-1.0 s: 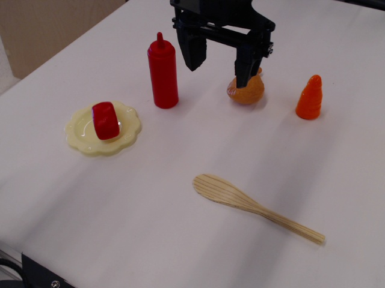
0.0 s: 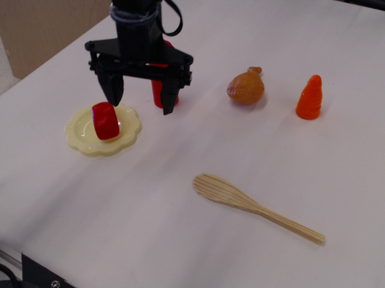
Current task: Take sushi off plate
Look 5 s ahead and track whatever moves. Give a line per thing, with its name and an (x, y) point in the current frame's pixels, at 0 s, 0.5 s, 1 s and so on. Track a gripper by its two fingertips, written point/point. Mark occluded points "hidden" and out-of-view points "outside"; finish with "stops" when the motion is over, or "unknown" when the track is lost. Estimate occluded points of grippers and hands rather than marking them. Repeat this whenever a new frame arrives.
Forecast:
red sushi piece: (106, 121) (106, 121) (106, 121) (106, 121) (106, 121) (111, 116) (114, 91) (178, 98) (250, 133) (257, 144) (263, 147)
black robot gripper: (115, 106)/(167, 114) (102, 112)/(151, 113) (88, 118)/(135, 113) (89, 125)/(135, 121) (88, 134)/(134, 131) (96, 128)/(129, 127) (97, 103)/(132, 104) (162, 108)/(196, 113) (232, 138)/(264, 151) (238, 149)/(271, 162) (239, 149)/(278, 165)

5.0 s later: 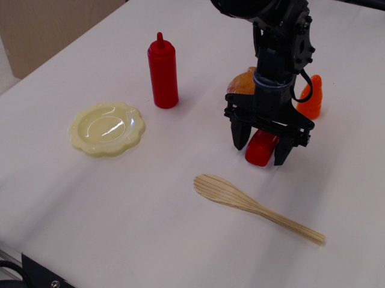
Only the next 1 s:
red sushi piece: (263, 147) (244, 139) (241, 137)
black robot gripper: (239, 149)/(278, 165) (217, 128)/(261, 142) (210, 102)/(260, 116)

